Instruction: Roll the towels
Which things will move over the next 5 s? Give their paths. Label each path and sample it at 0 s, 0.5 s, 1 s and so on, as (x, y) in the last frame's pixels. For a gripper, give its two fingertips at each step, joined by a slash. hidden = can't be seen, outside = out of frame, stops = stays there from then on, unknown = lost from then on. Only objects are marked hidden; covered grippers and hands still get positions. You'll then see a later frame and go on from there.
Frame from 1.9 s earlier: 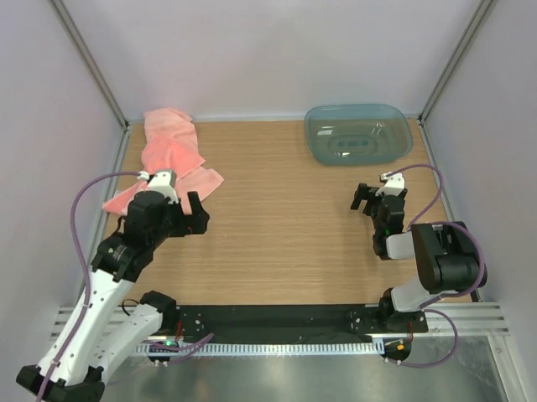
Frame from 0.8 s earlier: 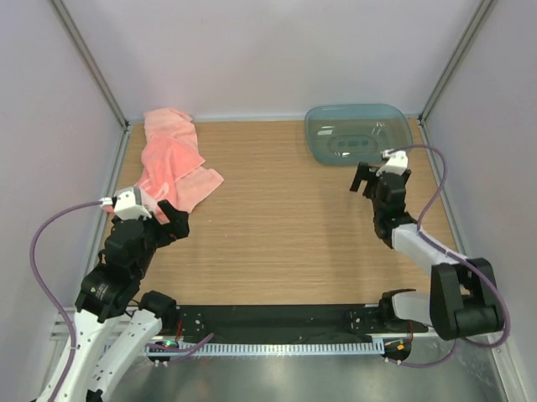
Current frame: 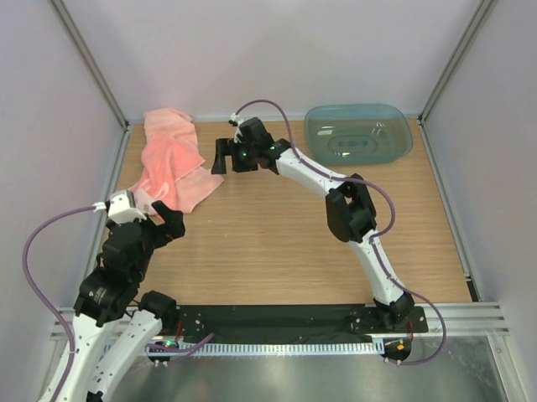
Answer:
large light pink towel: (180, 159) (180, 159) (180, 159) (180, 159) (198, 158) (243, 174) (246, 176) (250, 178) (263, 186) (270, 189) (270, 189)
small coral towel with white motif: (159, 175) (159, 175) (159, 175) (159, 175) (194, 193) (272, 217) (280, 217) (276, 212) (208, 171) (177, 159) (172, 161)
robot's left gripper: (151, 222)/(180, 211) (149, 222)/(178, 211) (150, 222)/(179, 211) (150, 222)/(179, 211) (153, 223)/(182, 211) (209, 231)/(238, 228) (235, 234)/(263, 233) (256, 219)/(256, 219) (158, 131)/(158, 130) (135, 145)/(149, 131) (189, 167)/(203, 158)
robot's right gripper: (214, 172)/(235, 169) (209, 174)/(230, 174) (203, 170)/(220, 172) (206, 182)/(207, 182) (243, 160)/(243, 161) (291, 220)/(291, 220) (297, 216)/(297, 216) (310, 218)/(310, 218) (339, 222)/(339, 222) (349, 222)/(349, 222) (349, 222)/(350, 222)

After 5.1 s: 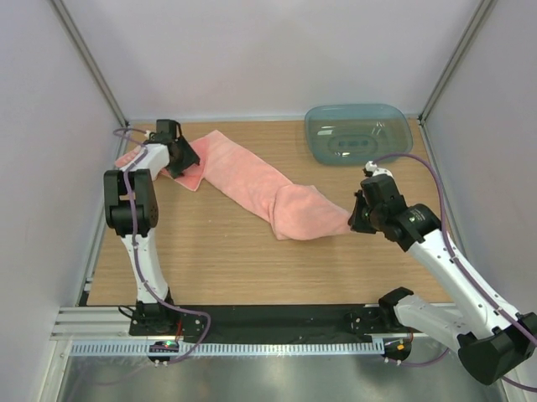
large light pink towel: (270, 189) (274, 191) (279, 194) (285, 195) (286, 196) (285, 196) (285, 199) (281, 210) (273, 221) stops
small coral towel with white motif: (169, 161) (168, 160) (160, 158) (149, 153) (149, 153) (149, 153) (149, 154) (152, 154) stops
robot's left gripper: (185, 174)/(198, 163) (157, 159)/(169, 147) (152, 140)/(166, 128) (208, 167)/(222, 160) (201, 170)/(217, 164) (196, 159)/(213, 154) (211, 164)/(215, 163) (195, 178)/(196, 178) (171, 234)/(192, 220) (174, 202)/(190, 193) (179, 196)/(190, 190)
robot's right gripper: (352, 222)/(352, 222) (362, 221)/(362, 221) (376, 214)/(377, 214) (386, 206)/(386, 206) (379, 208)/(379, 208) (374, 210)/(374, 211) (372, 211)/(373, 211) (372, 207)/(373, 207) (350, 212)/(377, 222) (347, 211)/(375, 221) (346, 212)/(372, 221)

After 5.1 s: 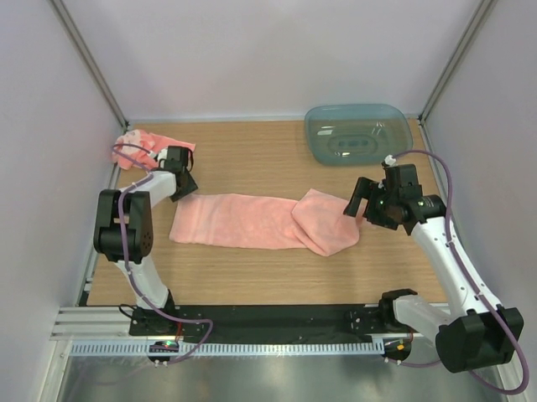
large light pink towel: (269, 222) (269, 220) (264, 214) (266, 214) (268, 217) (268, 217) (268, 217) (269, 220) (280, 236) (291, 253) (294, 267)
robot's left gripper: (180, 196)/(190, 190) (186, 186)/(187, 186) (178, 166)/(179, 166) (163, 167)/(163, 167) (173, 203)/(173, 203) (176, 206)/(176, 206) (176, 206)/(176, 206) (175, 206)/(175, 206) (156, 183)/(157, 183) (137, 192)/(138, 192) (180, 197)/(180, 197)
robot's right gripper: (346, 212)/(372, 221) (347, 212)/(371, 220) (352, 208)/(367, 213) (341, 195)/(361, 202) (289, 193)/(311, 194) (271, 185)/(293, 182) (281, 185)/(284, 185) (294, 188)/(295, 188) (359, 149)/(359, 149) (495, 191)/(495, 191) (390, 181)/(390, 181)

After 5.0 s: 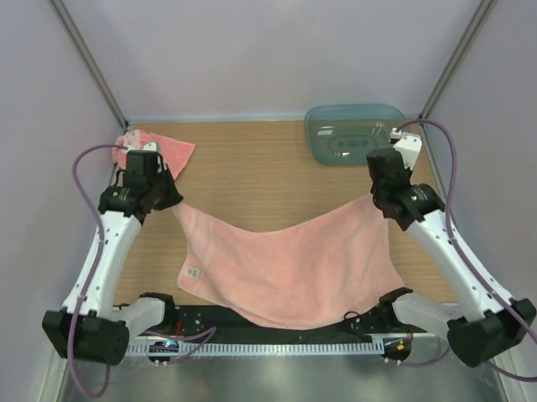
large light pink towel: (294, 268) (290, 250) (284, 234) (282, 226) (282, 226) (282, 226) (282, 226) (283, 226) (286, 225) (287, 221) (284, 224)
robot's left gripper: (180, 197)/(180, 197) (179, 189)/(179, 189) (174, 166)/(174, 166) (156, 177)/(176, 169) (147, 236)/(164, 215) (169, 264)/(180, 245) (160, 259)/(172, 243) (162, 263)/(171, 251) (168, 244)/(168, 244) (158, 219)/(158, 218) (170, 225)/(170, 225)
robot's right gripper: (390, 181)/(390, 181) (390, 187)/(391, 187) (390, 170)/(390, 170) (382, 161)/(406, 175) (373, 160)/(398, 175) (357, 170)/(381, 183) (352, 173)/(376, 186) (350, 175)/(374, 187) (353, 176)/(378, 188) (356, 183)/(382, 196) (386, 212)/(405, 236)

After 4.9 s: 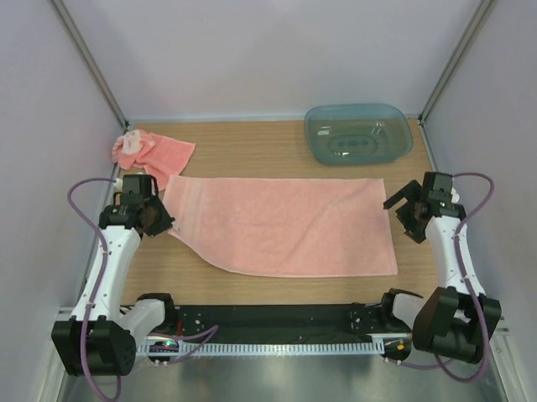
large light pink towel: (284, 224) (284, 224) (284, 224) (283, 224) (279, 221) (279, 212) (276, 203) (274, 200) (273, 197) stops
robot's left gripper: (170, 226)/(170, 226) (170, 224)/(170, 223) (169, 223)/(170, 223) (169, 223)/(169, 223) (169, 226)/(169, 225) (166, 208)/(166, 208) (165, 187)/(165, 187) (163, 181)/(163, 180) (164, 184)/(164, 184) (168, 176)/(168, 176) (154, 179)/(171, 166)
robot's right gripper: (386, 209)/(405, 232) (382, 239)/(398, 264) (376, 259)/(387, 275) (380, 264)/(382, 266) (384, 246)/(384, 246) (382, 217)/(382, 217) (368, 188)/(369, 188) (368, 171)/(368, 171) (365, 174)/(366, 175) (365, 168)/(368, 172) (382, 171)/(396, 190)

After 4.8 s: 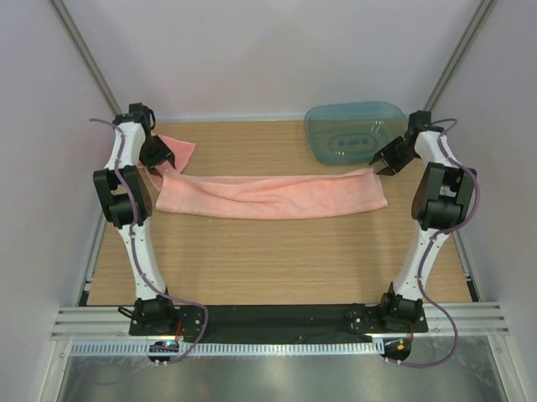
large light pink towel: (272, 195) (273, 194) (274, 193) (274, 193) (274, 195) (284, 198) (289, 199) (286, 198) (283, 196) (274, 157) (278, 207)
robot's left gripper: (163, 176)/(174, 168) (145, 195)/(162, 180) (162, 225)/(175, 211) (171, 215)/(173, 212) (171, 208)/(171, 208) (159, 211)/(171, 198) (182, 216)/(198, 202) (186, 208)/(197, 198) (185, 194)/(185, 194) (156, 128)/(156, 128) (168, 234)/(168, 234)
robot's right gripper: (372, 165)/(378, 174) (384, 176)/(399, 196) (373, 191)/(389, 210) (374, 206)/(380, 213) (380, 203)/(380, 204) (395, 192)/(395, 192) (390, 203)/(390, 204) (387, 205)/(388, 205) (386, 201)/(386, 202) (398, 143)/(399, 144) (378, 222)/(378, 223)

